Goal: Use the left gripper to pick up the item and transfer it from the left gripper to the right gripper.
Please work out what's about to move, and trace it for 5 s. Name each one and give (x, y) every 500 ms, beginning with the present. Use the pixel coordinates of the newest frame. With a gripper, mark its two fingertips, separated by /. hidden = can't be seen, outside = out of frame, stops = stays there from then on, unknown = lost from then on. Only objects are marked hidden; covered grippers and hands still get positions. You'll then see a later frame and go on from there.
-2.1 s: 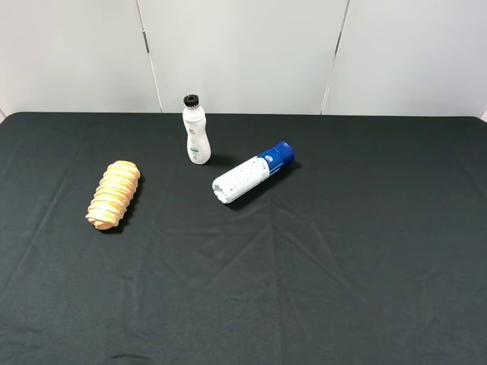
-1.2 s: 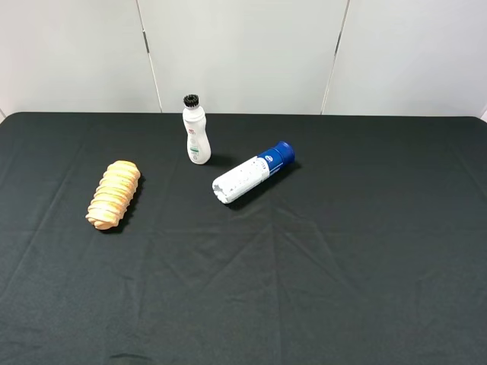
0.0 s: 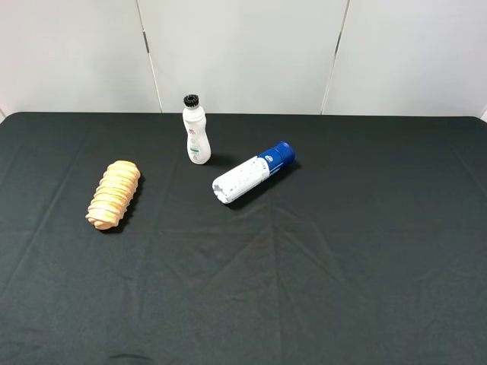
ridged golden bread roll: (113, 195) (113, 195) (113, 195) (113, 195) (113, 195) (114, 194) (116, 194) (117, 194) (113, 188) (98, 169) (84, 159)
left gripper: outside outside (74, 176)/(0, 163) (111, 198)/(43, 197) (135, 214)/(74, 214) (138, 218)/(89, 218) (128, 220)/(97, 221) (123, 222)/(102, 223) (116, 216)/(97, 215) (96, 199)/(77, 194) (74, 193)/(56, 182)

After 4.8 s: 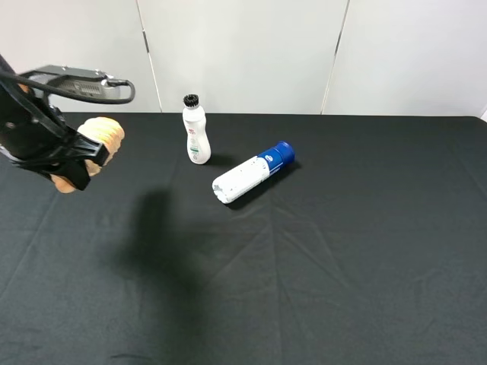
ridged golden bread roll: (88, 155) (81, 163) (111, 176) (164, 194) (209, 196) (230, 177) (243, 156) (248, 156) (261, 164) (268, 165) (269, 165)
left gripper: (82, 188)/(62, 179) (65, 199)/(49, 185) (88, 214)/(76, 196) (130, 229)/(122, 206) (168, 225)/(164, 201) (191, 204)/(186, 183) (204, 187)/(200, 167) (208, 184)/(204, 165) (218, 186)/(215, 167) (222, 184)/(220, 167) (222, 184)/(221, 167)
right gripper: outside outside outside outside outside (447, 210)/(468, 221) (387, 199)/(416, 210) (325, 160)/(359, 181) (306, 133)/(334, 154) (299, 139)/(322, 159) (305, 148)/(313, 154)

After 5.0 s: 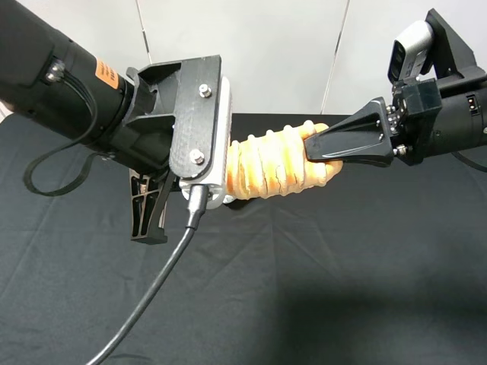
ridged golden bread roll: (269, 165) (269, 165) (268, 164) (265, 160) (267, 163) (269, 166) (271, 169) (276, 174) (281, 182) (286, 191) (291, 202)
left gripper: (222, 184)/(221, 167) (229, 189)/(226, 166) (242, 197)/(233, 164) (217, 194)/(199, 152) (142, 201)/(107, 139) (67, 208)/(16, 126) outside outside outside outside outside
right gripper: (306, 149)/(312, 154) (307, 149)/(312, 154) (307, 148)/(313, 153) (307, 148)/(313, 152) (307, 148)/(312, 153) (306, 149)/(312, 154) (307, 151)/(313, 155) (309, 156)/(315, 160) (313, 163)/(318, 166) (317, 171)/(322, 173) (320, 180)/(326, 182)

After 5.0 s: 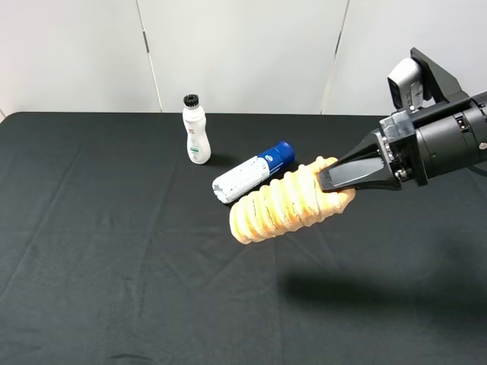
ridged golden bread roll: (291, 202) (300, 210) (349, 196) (344, 196) (336, 199) (345, 204) (352, 210) (355, 215) stops
right gripper: (320, 180)/(326, 182) (326, 188)/(332, 189) (370, 175)/(376, 176) (362, 170)/(369, 172) (351, 171)/(360, 175) (345, 169)/(377, 183) (357, 144)/(404, 163) (396, 92)/(453, 107) (443, 82)/(485, 94) outside outside

